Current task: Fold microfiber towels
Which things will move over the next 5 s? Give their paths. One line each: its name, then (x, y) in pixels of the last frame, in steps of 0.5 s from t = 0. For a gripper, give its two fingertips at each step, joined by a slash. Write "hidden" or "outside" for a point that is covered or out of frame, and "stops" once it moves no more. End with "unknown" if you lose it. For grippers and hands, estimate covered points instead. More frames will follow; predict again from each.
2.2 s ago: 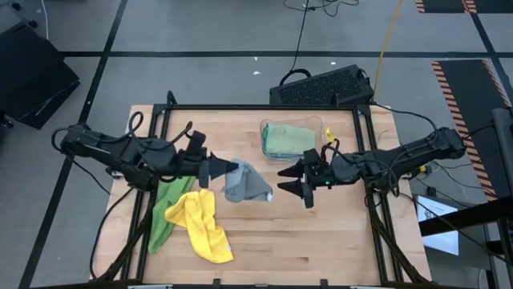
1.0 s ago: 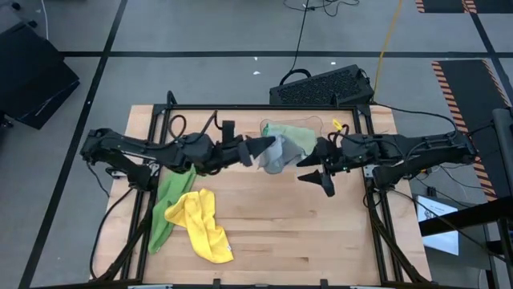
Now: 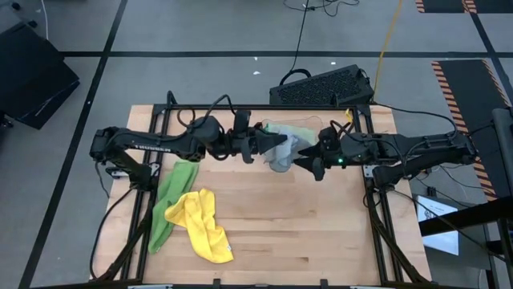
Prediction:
grey-blue microfiber towel: (286, 151) (285, 151) (282, 150) (282, 151) (287, 165) (303, 199) (314, 219) (300, 212) (285, 206) (278, 188) (275, 163)
robot's left gripper: (287, 138)/(287, 138) (287, 135)/(287, 136) (287, 135)/(287, 135) (287, 135)/(287, 135) (288, 154)/(287, 155) (282, 168)/(284, 175) (284, 171)/(285, 182) (286, 170)/(287, 182) (276, 184)/(277, 198) (246, 200)/(249, 213) (270, 160)/(280, 176)
robot's right gripper: (293, 160)/(298, 153) (292, 160)/(295, 153) (283, 166)/(285, 158) (283, 159)/(283, 158) (296, 173)/(296, 173) (319, 195)/(319, 195) (328, 209)/(328, 209) (317, 217)/(317, 217) (292, 200)/(292, 200) (282, 160)/(282, 160) (272, 134)/(272, 134)

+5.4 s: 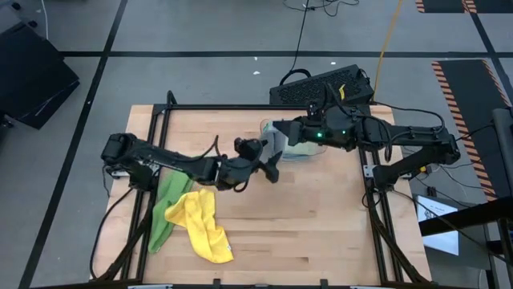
grey-blue microfiber towel: (273, 143) (274, 152) (266, 179) (256, 205) (248, 227) (244, 229) (244, 227) (251, 213) (261, 203) stops
robot's left gripper: (270, 142)/(283, 153) (264, 141)/(264, 141) (258, 173)/(258, 173) (247, 202)/(247, 202) (247, 205)/(247, 205) (238, 216)/(238, 216) (238, 203)/(239, 204) (246, 185)/(246, 186) (261, 188)/(261, 188) stops
robot's right gripper: (273, 122)/(273, 122) (280, 131)/(280, 131) (290, 166)/(290, 166) (294, 203)/(295, 199) (274, 198)/(276, 184) (254, 191)/(253, 179) (260, 203)/(258, 193) (281, 217)/(283, 210) (273, 212)/(275, 208) (278, 219)/(282, 211) (269, 225)/(272, 216)

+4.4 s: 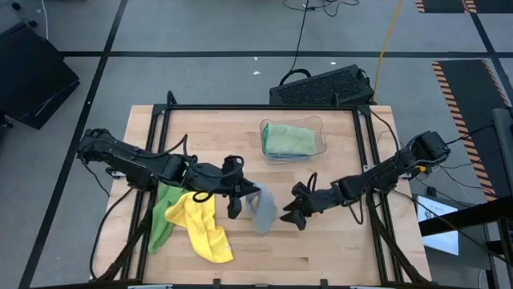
grey-blue microfiber towel: (261, 208) (261, 206) (260, 205) (264, 199) (274, 203) (279, 207) stops
robot's left gripper: (260, 188)/(260, 189) (261, 187)/(261, 188) (261, 187)/(261, 187) (253, 187)/(253, 188) (240, 200)/(241, 210) (255, 186)/(258, 196) (283, 185)/(285, 195) (285, 176)/(287, 186) (287, 180)/(288, 187) (290, 182)/(290, 183) (286, 193)/(286, 194)
robot's right gripper: (280, 218)/(283, 210) (269, 224)/(271, 215) (266, 221)/(268, 212) (268, 213)/(268, 213) (303, 202)/(303, 202) (316, 208)/(316, 208) (314, 206)/(314, 206) stops

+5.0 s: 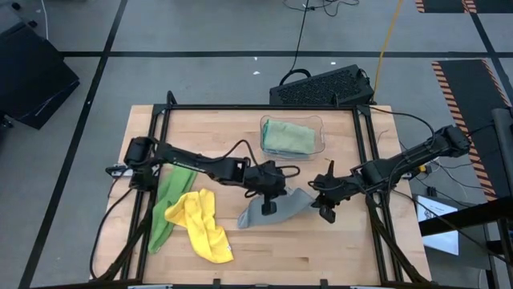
grey-blue microfiber towel: (277, 209) (280, 206) (283, 209) (287, 213) (287, 212) (287, 212) (295, 223) (289, 238) (280, 221) (277, 214) (276, 212)
robot's left gripper: (286, 193)/(286, 194) (276, 221)/(276, 222) (263, 221)/(263, 221) (262, 219)/(262, 219) (263, 214)/(263, 214) (262, 213)/(262, 214) (265, 209)/(265, 210) (254, 240)/(254, 241) (247, 192)/(247, 192) stops
robot's right gripper: (311, 206)/(311, 206) (311, 207)/(311, 207) (321, 221)/(319, 214) (331, 240)/(326, 232) (327, 237)/(323, 229) (323, 233)/(322, 232) (332, 228)/(332, 228) (350, 243)/(350, 243) (321, 196)/(321, 196) (315, 198)/(315, 198) (314, 197)/(314, 197)

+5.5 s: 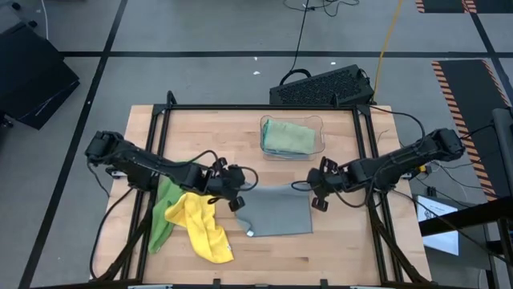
robot's left gripper: (244, 183)/(244, 183) (244, 178)/(245, 178) (243, 195)/(243, 195) (241, 205)/(242, 206) (242, 213)/(242, 213) (245, 202)/(245, 203) (237, 201)/(241, 211) (251, 224)/(253, 229) (243, 238)/(243, 238) (247, 233)/(247, 234) (238, 241)/(239, 242)
robot's right gripper: (311, 187)/(311, 187) (311, 183)/(311, 183) (309, 192)/(309, 192) (308, 201)/(308, 201) (307, 205)/(307, 205) (303, 198)/(303, 198) (302, 194)/(302, 194) stops

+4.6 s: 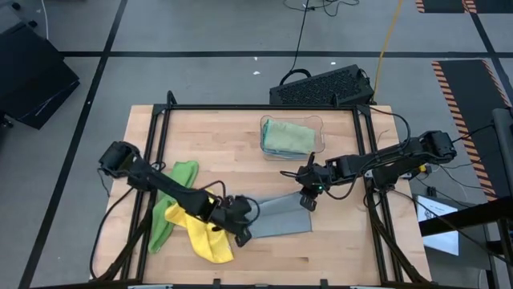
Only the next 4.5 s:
robot's left gripper: (251, 225)/(251, 225) (237, 244)/(237, 244) (234, 201)/(236, 205) (235, 210)/(237, 213) (240, 215)/(241, 215) (244, 223)/(244, 224) (240, 226)/(242, 228) (232, 223)/(232, 231) (235, 226)/(235, 230) (237, 235)/(237, 235)
robot's right gripper: (300, 193)/(300, 193) (300, 193)/(300, 193) (301, 196)/(301, 196) (305, 208)/(305, 208) (308, 215)/(308, 215) (311, 224)/(310, 218) (307, 220)/(307, 214) (307, 225)/(308, 220) stops

